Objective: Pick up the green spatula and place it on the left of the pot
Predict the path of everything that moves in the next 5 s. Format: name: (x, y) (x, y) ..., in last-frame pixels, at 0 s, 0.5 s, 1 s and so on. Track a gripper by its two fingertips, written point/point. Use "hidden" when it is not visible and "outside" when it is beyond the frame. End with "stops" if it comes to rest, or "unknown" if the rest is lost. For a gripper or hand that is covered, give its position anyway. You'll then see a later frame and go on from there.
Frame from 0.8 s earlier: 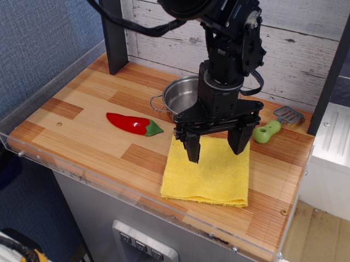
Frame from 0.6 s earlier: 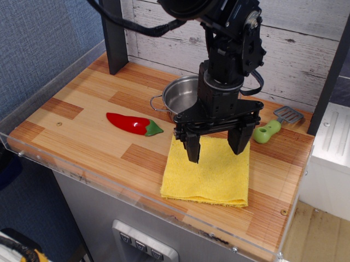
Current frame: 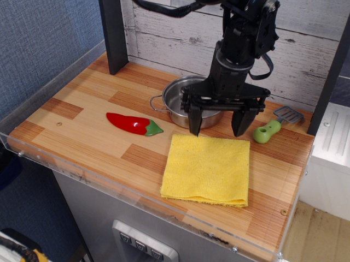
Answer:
green-handled spatula: (277, 124) (277, 124) (275, 123) (268, 121) (266, 117) (267, 92) (213, 67) (151, 54) (116, 52) (138, 69) (153, 85)
black robot gripper: (195, 135)/(237, 136) (220, 129)/(262, 134) (240, 133)/(276, 138) (250, 137)/(274, 140) (250, 134)/(272, 138) (250, 112)/(275, 114) (197, 89)/(223, 88) (139, 74)/(164, 71) (108, 69)/(130, 65) (131, 85)/(151, 82) (146, 99)/(164, 97)

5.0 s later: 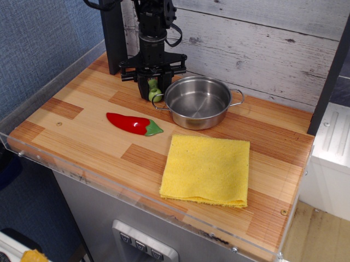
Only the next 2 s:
black robot gripper: (146, 99)/(164, 97) (141, 97)/(164, 93) (133, 80)/(164, 76) (125, 63)/(163, 59) (122, 53)/(163, 45)

